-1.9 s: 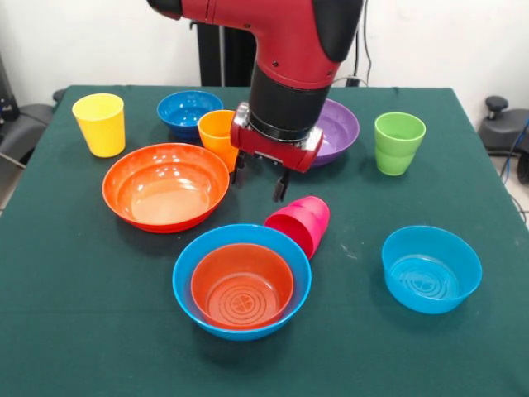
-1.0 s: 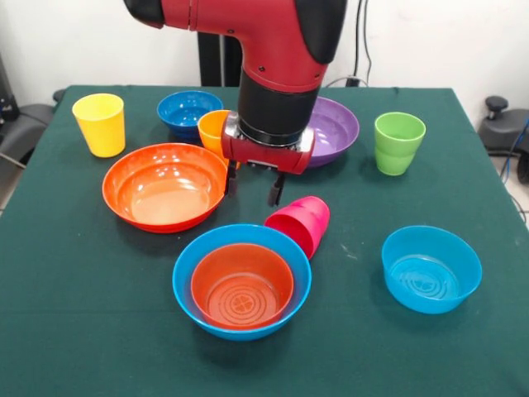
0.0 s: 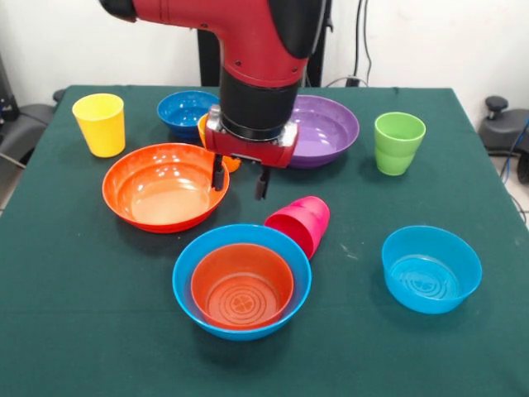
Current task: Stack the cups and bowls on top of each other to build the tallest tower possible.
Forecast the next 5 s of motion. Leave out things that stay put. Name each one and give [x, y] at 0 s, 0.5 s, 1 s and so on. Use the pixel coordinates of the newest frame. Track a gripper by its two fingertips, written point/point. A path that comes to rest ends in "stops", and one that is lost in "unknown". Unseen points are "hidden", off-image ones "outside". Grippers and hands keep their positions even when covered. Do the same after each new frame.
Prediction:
large orange bowl: [165, 188] [165, 188] [165, 188] [165, 188] [165, 188] [165, 188] [172, 184] [172, 187] [177, 184] [152, 190] [149, 190]
gripper: [260, 200]/[229, 193] [238, 192]/[208, 184] [238, 183]/[209, 176] [241, 176]/[213, 169] [236, 178]/[208, 172] [235, 183]/[208, 178] [247, 195]/[221, 191] [247, 202]/[221, 198] [238, 201]/[222, 199] [208, 200]/[208, 200] [207, 200]/[206, 200]

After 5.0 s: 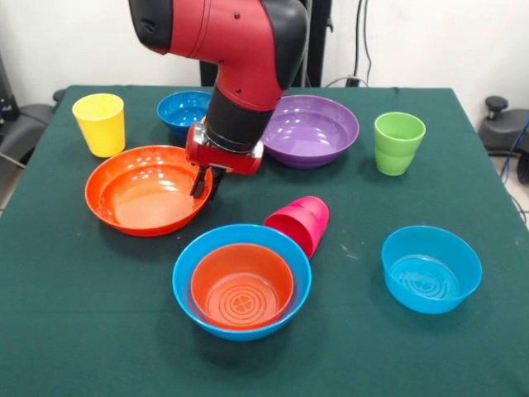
large orange bowl: [149, 190] [144, 190] [148, 185] [153, 173] [162, 160] [174, 165] [183, 175] [190, 171] [195, 164] [200, 175] [223, 189]
gripper: [207, 200]/[206, 200] [204, 199]/[204, 199] [206, 196]/[206, 196] [213, 184]/[213, 184] [223, 169]/[223, 169] [235, 174]/[235, 174] [249, 187]/[249, 187] [254, 180]/[254, 180] [261, 173]/[261, 173] [268, 183]/[268, 183] [291, 202]/[291, 202]

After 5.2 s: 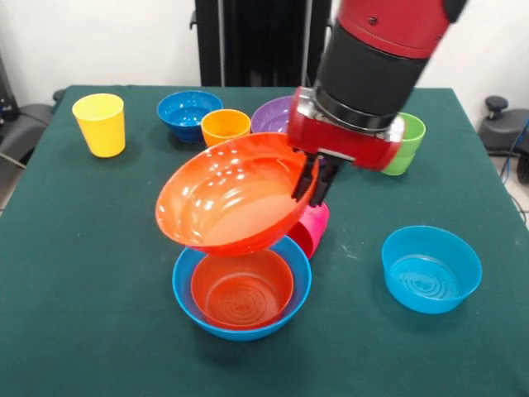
large orange bowl: [236, 194] [254, 202] [242, 205] [228, 206] [220, 212] [220, 219] [222, 228] [228, 251] [243, 264] stops
gripper: [307, 205]/[307, 205] [326, 212]/[326, 212] [307, 219]/[307, 219] [286, 216]/[286, 216] [285, 226]/[285, 226] [289, 235]/[289, 235] [290, 241]/[290, 241] [295, 263]/[295, 263] [310, 275]/[310, 275] stops

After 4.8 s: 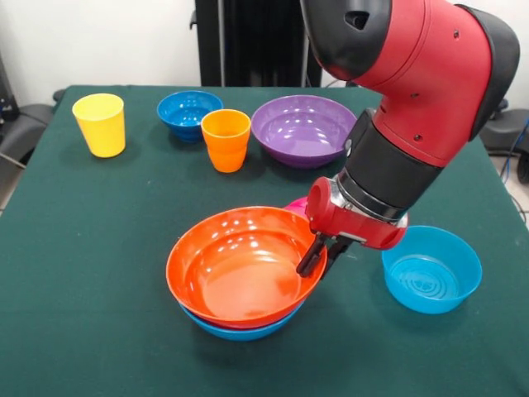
large orange bowl: [246, 267] [242, 265] [237, 259] [235, 256] [232, 258] stops
large blue bowl: [242, 282] [238, 281] [233, 280] [231, 278] stops
small red bowl: [242, 286] [238, 285] [234, 283] [231, 282] [230, 280] stops
gripper: [311, 279]/[311, 279] [308, 276]/[308, 276] [301, 267]/[301, 267] [298, 264]/[298, 264] [297, 264]/[297, 264] [298, 264]/[292, 262] [292, 263]/[262, 254] [290, 261]/[260, 252] [295, 261]/[265, 253] [301, 262]/[271, 253] [311, 245]/[280, 235]

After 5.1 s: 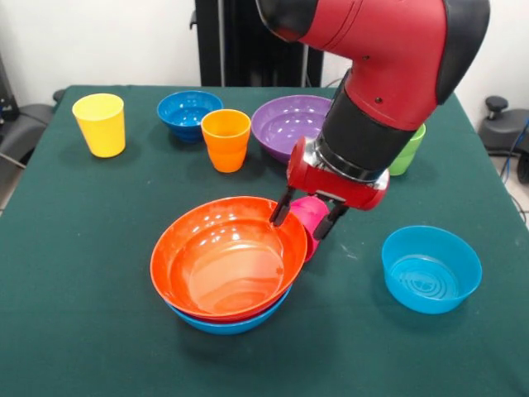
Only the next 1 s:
gripper: [313, 242]/[282, 232] [338, 230]/[305, 219] [365, 219]/[330, 208]

